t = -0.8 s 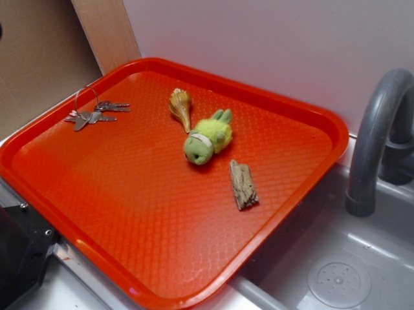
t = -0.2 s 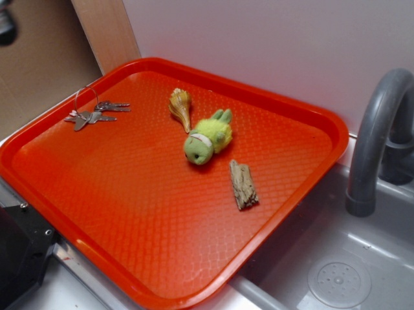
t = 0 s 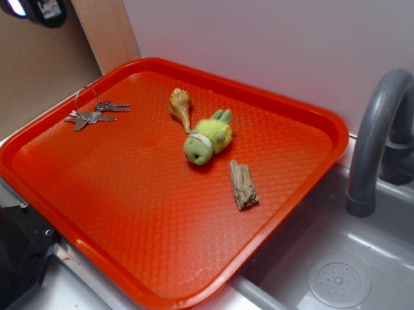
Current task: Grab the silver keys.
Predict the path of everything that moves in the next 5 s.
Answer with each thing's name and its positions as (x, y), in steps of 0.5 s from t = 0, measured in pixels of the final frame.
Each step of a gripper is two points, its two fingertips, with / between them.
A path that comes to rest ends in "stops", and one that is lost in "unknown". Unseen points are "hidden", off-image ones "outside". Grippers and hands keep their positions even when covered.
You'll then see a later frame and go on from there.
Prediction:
silver keys on a ring: (94, 112) (94, 112) (94, 112) (94, 112) (94, 112) (94, 112) (94, 112) (94, 112) (94, 112) (87, 83) (83, 66)
robot's right gripper: (27, 11)/(53, 18) (47, 9)/(76, 15) (22, 15)/(55, 21) (25, 42)/(67, 37) (42, 58)/(85, 50) (68, 93)/(105, 91) (65, 93)/(103, 90) (66, 112)/(95, 112) (78, 109)/(90, 109) (83, 62)/(91, 65) (97, 48)/(100, 50)

